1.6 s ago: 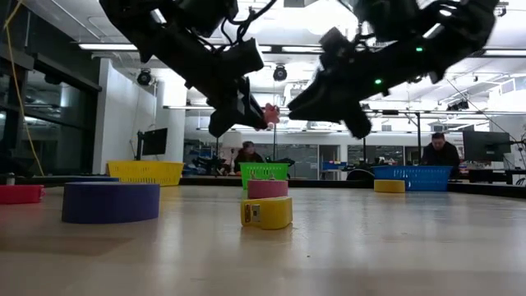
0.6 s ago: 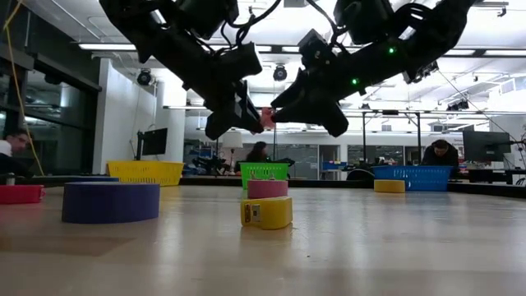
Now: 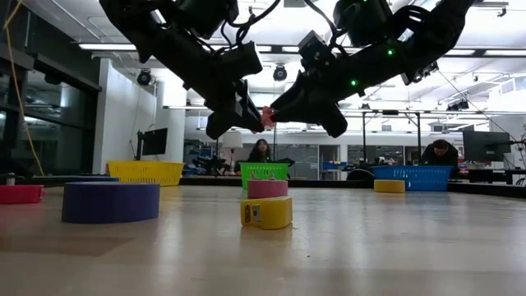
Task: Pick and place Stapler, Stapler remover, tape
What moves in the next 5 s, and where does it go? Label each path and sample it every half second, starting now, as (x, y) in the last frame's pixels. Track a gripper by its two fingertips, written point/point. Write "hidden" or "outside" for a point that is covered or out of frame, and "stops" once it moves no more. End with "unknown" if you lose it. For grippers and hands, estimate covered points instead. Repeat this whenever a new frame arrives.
pink staple remover: (267, 118) (268, 118) (269, 119) (277, 123) (314, 135) (350, 147) (380, 156) (403, 162) hidden hidden hidden
robot's left gripper: (262, 122)/(262, 128) (264, 122)/(264, 127) (264, 122)/(264, 128) (265, 120)/(266, 132) (256, 123)/(256, 138) (254, 126)/(254, 140) (254, 126)/(254, 140) (254, 126)/(254, 140) (252, 128)/(252, 142) (251, 130)/(250, 144) (253, 139)/(251, 152)
robot's right gripper: (272, 119)/(272, 108) (273, 119)/(273, 113) (274, 119)/(274, 114) (276, 124)/(276, 119) (306, 138)/(307, 134) (353, 145)/(356, 141) (387, 149)/(391, 147) (405, 159)/(410, 156) (402, 161)/(412, 154) (401, 161)/(414, 151) (367, 162)/(377, 158)

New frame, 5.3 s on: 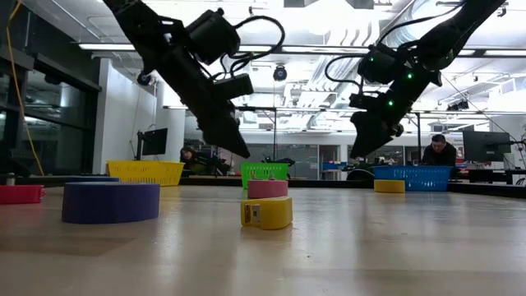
grey staple remover: (262, 183) (262, 183) (262, 183) (262, 183) (260, 182) (256, 179) (254, 178) (266, 169) (288, 141) (302, 121) (310, 113)
robot's left gripper: (245, 147)/(248, 156) (243, 158)/(253, 158) (247, 167)/(262, 162) (244, 181)/(261, 176) (245, 185)/(261, 180) (240, 191)/(248, 189) (242, 191)/(245, 190) (258, 181)/(260, 181) (277, 154)/(280, 153) (292, 122)/(295, 122) (295, 119)/(298, 119)
robot's right gripper: (352, 157)/(360, 156) (349, 157)/(356, 155) (349, 157)/(356, 156) (349, 157)/(356, 156) (349, 157)/(356, 156) (350, 158)/(357, 157) (351, 158)/(358, 157) (336, 149)/(340, 150) (307, 118)/(313, 122) (300, 103)/(308, 106) (300, 102)/(306, 105)

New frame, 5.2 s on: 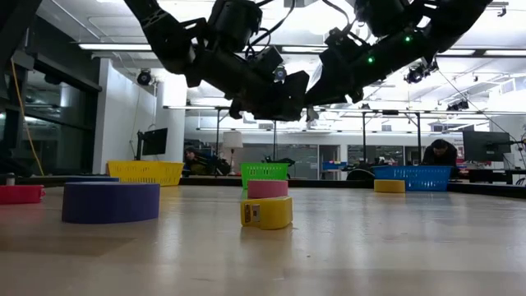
grey staple remover: (310, 113) (311, 114) (314, 120) (324, 130) (359, 150) (387, 160) (400, 165) hidden hidden hidden hidden
robot's left gripper: (295, 119)/(298, 118) (296, 120)/(302, 119) (296, 118)/(308, 119) (280, 121)/(295, 126) (251, 140)/(263, 147) (213, 151)/(223, 163) (200, 146)/(209, 160) (200, 146)/(209, 161) (200, 147)/(209, 162) (188, 148)/(195, 164) (154, 140)/(160, 158)
robot's right gripper: (301, 103)/(305, 105) (302, 104)/(303, 105) (303, 105)/(304, 106) (320, 124)/(321, 124) (357, 145)/(359, 144) (387, 154)/(389, 152) (402, 158)/(404, 157) (399, 160)/(405, 157) (391, 160)/(400, 156) (373, 142)/(381, 141) (360, 130)/(366, 130)

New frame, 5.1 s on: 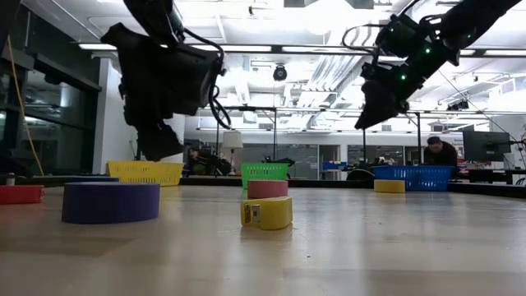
robot's left gripper: (151, 140)/(158, 157) (127, 135)/(137, 147) (106, 137)/(115, 145) (82, 148)/(94, 140) (87, 121)/(108, 112) (58, 125)/(87, 119) (41, 128)/(72, 124) (42, 145)/(75, 145) (43, 152)/(79, 153) (42, 156)/(81, 156) (52, 170)/(91, 171)
robot's right gripper: (356, 129)/(361, 129) (352, 131)/(355, 131) (350, 114)/(352, 112) (338, 79)/(340, 85) (339, 38)/(340, 44) (343, 44)/(343, 51) (337, 44)/(336, 53) (337, 45)/(336, 53) (337, 46)/(336, 53) stops

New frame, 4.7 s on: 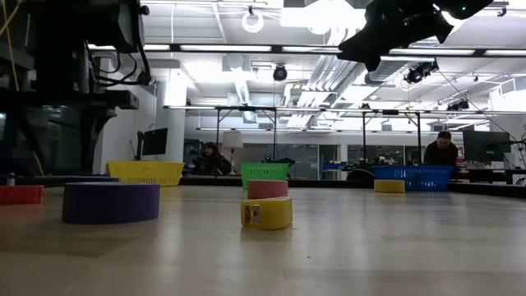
blue tape roll: (91, 186) (91, 186) (89, 186) (139, 159) (166, 138) (162, 144) (157, 155) (158, 156) hidden hidden hidden
robot's left gripper: (46, 159)/(86, 158) (50, 175)/(89, 178) (52, 184)/(76, 187) (119, 174)/(124, 174) (161, 129)/(164, 129) (150, 144)/(153, 144) (146, 157)/(149, 156) (147, 157)/(150, 156) (144, 161)/(149, 159) (152, 162)/(163, 158) (194, 161)/(207, 156)
robot's right gripper: (338, 49)/(337, 56) (338, 49)/(337, 56) (338, 49)/(337, 56) (338, 49)/(337, 57) (338, 56)/(338, 63) (338, 64)/(341, 69) stops

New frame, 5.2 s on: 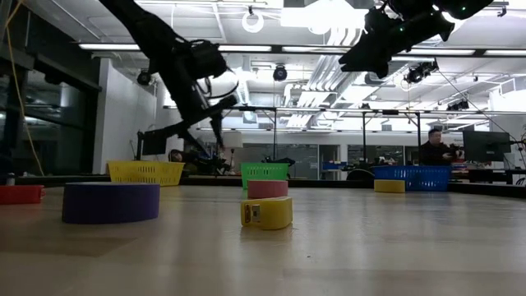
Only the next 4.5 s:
yellow tape roll: (390, 186) (390, 186) (390, 186) (390, 186) (392, 186) (358, 148) (315, 100) (300, 62) (299, 46) (295, 45)
robot's left gripper: (209, 158)/(222, 152) (215, 156)/(229, 150) (216, 156)/(229, 150) (217, 155)/(229, 150) (217, 155)/(229, 151) (219, 154)/(231, 149) (264, 117)/(272, 108) (286, 65)/(289, 53) (286, 59)/(289, 48) (287, 55)/(290, 45)
robot's right gripper: (339, 63)/(341, 69) (365, 119)/(370, 123) (376, 159)/(384, 163) (380, 177)/(389, 178) (379, 186)/(388, 186) (364, 180)/(365, 180) (307, 97)/(308, 99) (301, 50)/(300, 52) (302, 29)/(301, 31) (297, 31)/(296, 34)

